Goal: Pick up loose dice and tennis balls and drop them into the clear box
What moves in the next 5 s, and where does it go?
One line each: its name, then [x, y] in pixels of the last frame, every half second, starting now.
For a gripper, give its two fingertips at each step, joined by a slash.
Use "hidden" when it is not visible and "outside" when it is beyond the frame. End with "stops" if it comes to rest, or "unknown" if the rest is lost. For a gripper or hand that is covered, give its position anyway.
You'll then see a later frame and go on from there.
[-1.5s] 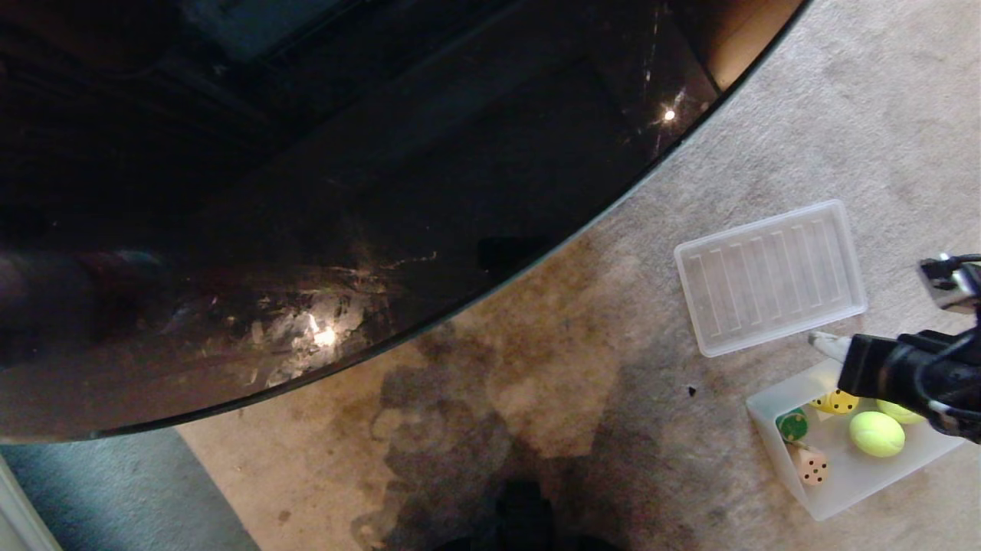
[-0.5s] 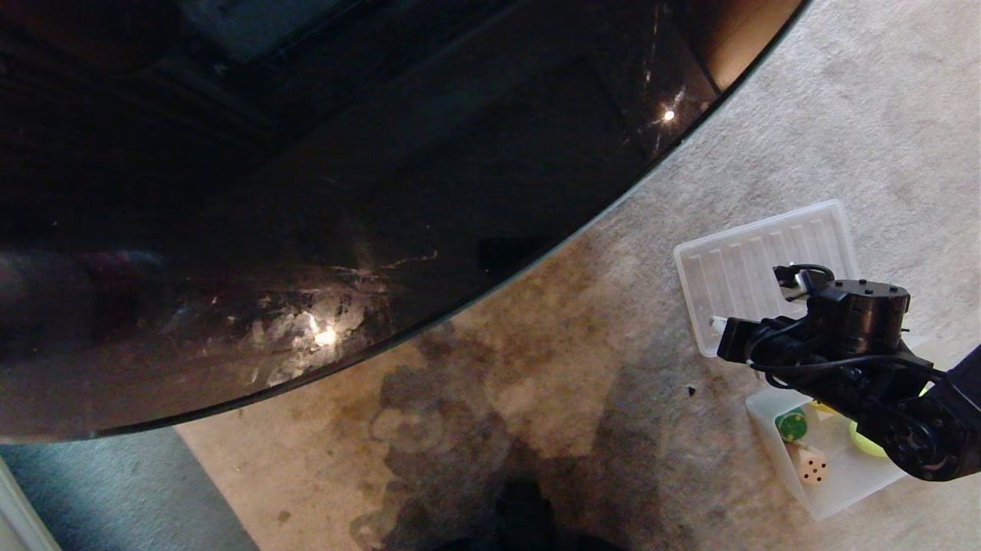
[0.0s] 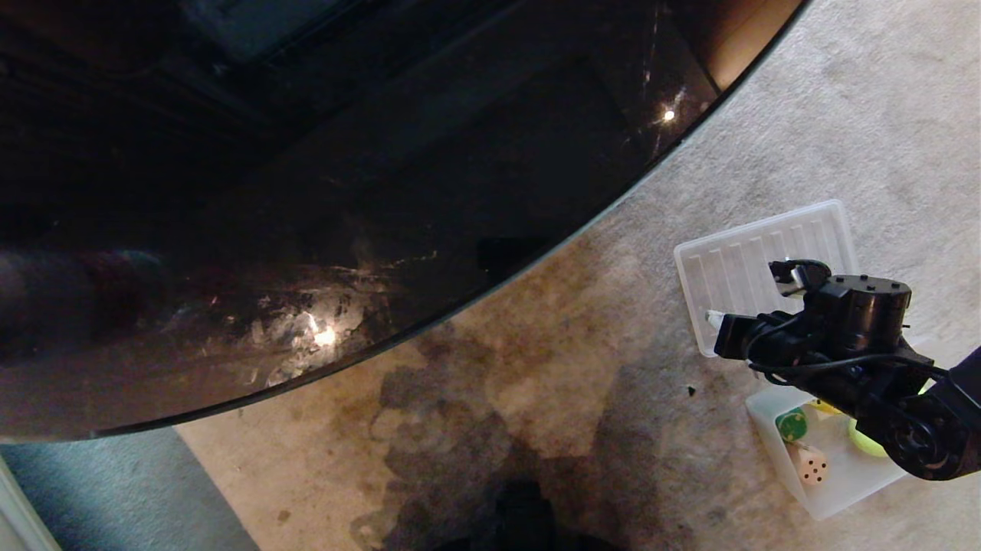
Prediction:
clear plastic box lid: [771, 277] [771, 277] [771, 277] [770, 278] [767, 280] [769, 279] [769, 279] [773, 275] [777, 269] [791, 263] [846, 266]
robot's right gripper: [711, 318]/[714, 318] [686, 322]/[723, 322] [669, 333]/[720, 326] [656, 326]/[712, 316] [663, 324]/[703, 315] [681, 324]/[683, 323] [680, 325]/[683, 324] [690, 329]/[692, 328] [713, 308]/[716, 307] [736, 301]/[739, 300] [792, 301]/[796, 300]

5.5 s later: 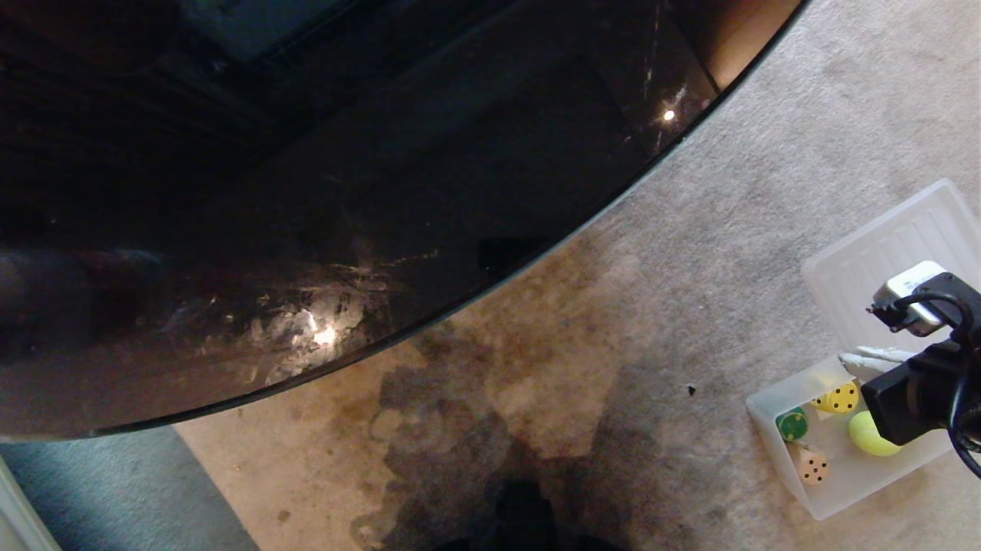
clear plastic box lid: [907, 297] [912, 303] [914, 302] [911, 345] [908, 389] [909, 406] [916, 406] [925, 406] [934, 407] [931, 400] [900, 389]
robot's right gripper: [854, 353]/[857, 351] [859, 359]/[863, 357] [860, 359]/[863, 357] [858, 403]/[862, 401] [858, 442]/[862, 441] [863, 459]/[866, 458] [863, 459]/[867, 458] [883, 452]/[886, 451] [883, 452]/[887, 451] [877, 445]/[880, 444] [817, 397]/[820, 396]

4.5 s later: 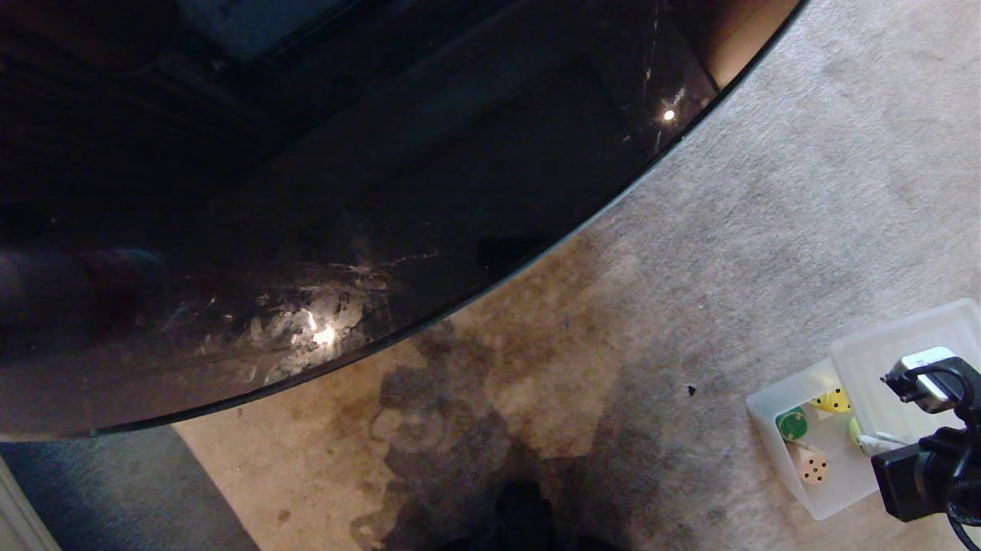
clear plastic box lid: [930, 399] [898, 388] [871, 383] [892, 416] [919, 428] [934, 424] [950, 420] [951, 430] [950, 433] [950, 438] [944, 445]
robot's right gripper: [872, 440]/[876, 438] [816, 398]/[819, 397] [814, 426]/[817, 425] [840, 458]/[843, 457] [871, 474]/[874, 472] [884, 468]/[888, 467] [892, 457]/[895, 456] [889, 461]/[892, 460] [888, 466]/[892, 465] stops

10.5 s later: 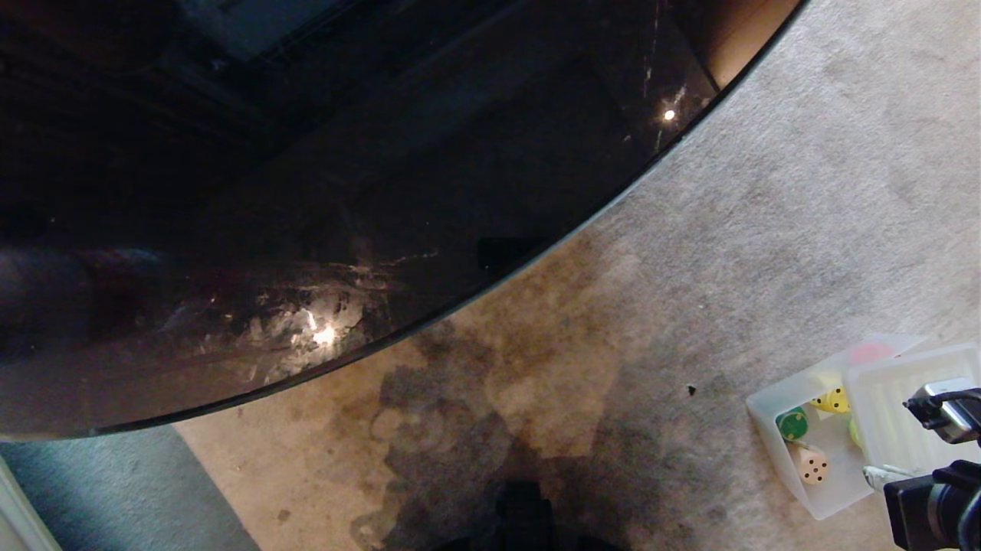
clear plastic box lid: [932, 442] [932, 442] [932, 442] [931, 444] [930, 445] [930, 447] [929, 450] [927, 452] [927, 461] stops
robot's right gripper: [879, 474]/[883, 474] [879, 475]/[883, 475] [879, 475]/[883, 474] [878, 477]/[881, 477] [877, 477]/[881, 477] [877, 479]/[881, 478] [878, 483]/[882, 482] [877, 488]/[880, 487] [878, 496]/[881, 495] stops

